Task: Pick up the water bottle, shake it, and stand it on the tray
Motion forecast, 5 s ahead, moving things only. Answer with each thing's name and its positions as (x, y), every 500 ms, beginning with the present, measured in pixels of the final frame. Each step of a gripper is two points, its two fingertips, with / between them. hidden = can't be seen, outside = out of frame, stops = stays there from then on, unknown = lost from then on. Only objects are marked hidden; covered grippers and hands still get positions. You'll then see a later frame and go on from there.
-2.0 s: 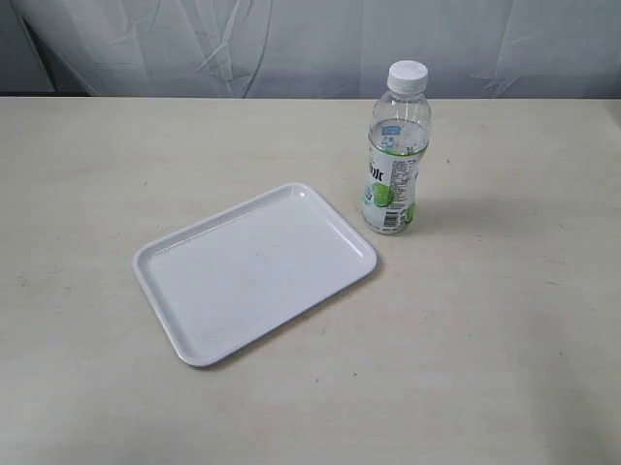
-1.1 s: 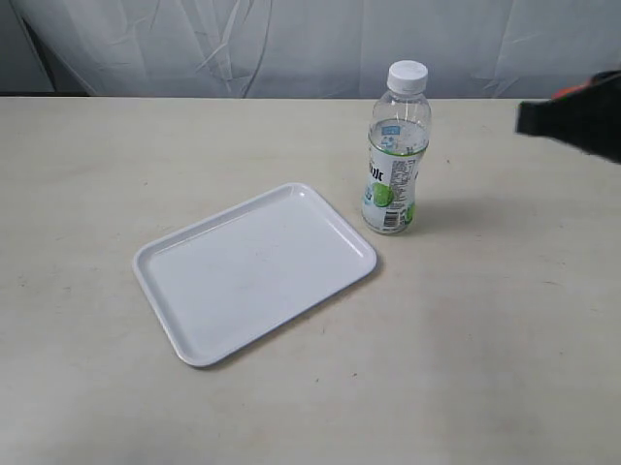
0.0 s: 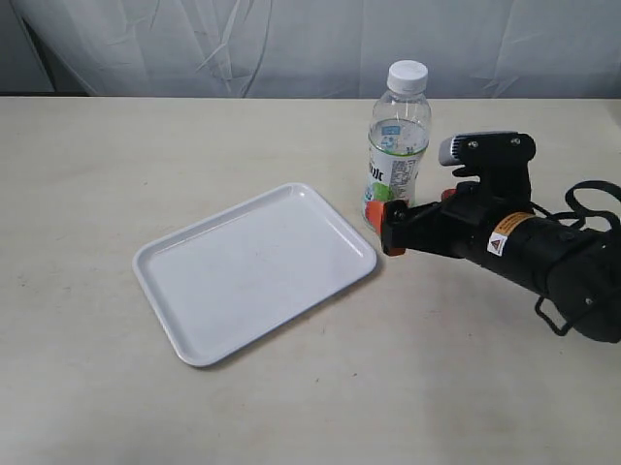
clear water bottle with white cap: (397, 153) (396, 151) (387, 150) (403, 162) (359, 139) (379, 132) (341, 127) (338, 181) (342, 145) (327, 134) (316, 121)
robot's right gripper: (370, 211)/(446, 198) (345, 173)/(417, 160) (359, 176)/(402, 169) (376, 183)/(422, 176) (334, 179)/(382, 156) (342, 168)/(394, 158) (309, 168)/(363, 148) (308, 223)/(359, 201) (300, 171)/(354, 149) (312, 169)/(364, 150) (296, 164)/(346, 140)

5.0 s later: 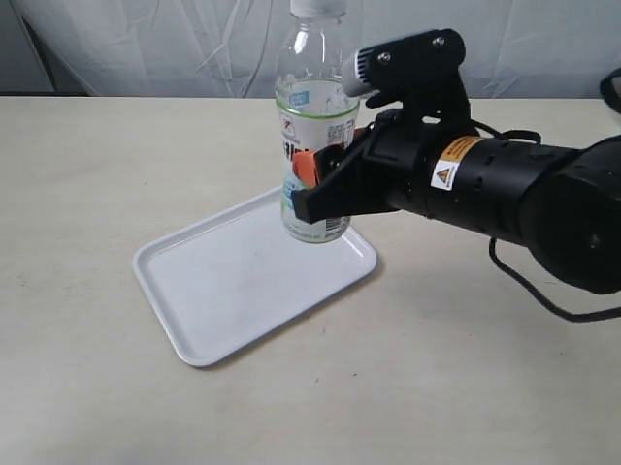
clear water bottle with white cap: (316, 121) (262, 151) (238, 188) (247, 185) (261, 187) (267, 189) stops
robot's right gripper: (296, 164)/(346, 140) (249, 192)/(293, 166) (233, 228)/(270, 195) (244, 225)/(280, 192) (243, 232)/(294, 192) (280, 235)/(315, 216) (347, 245)/(347, 245) (432, 300)/(432, 300) (596, 205)/(596, 205) outside outside

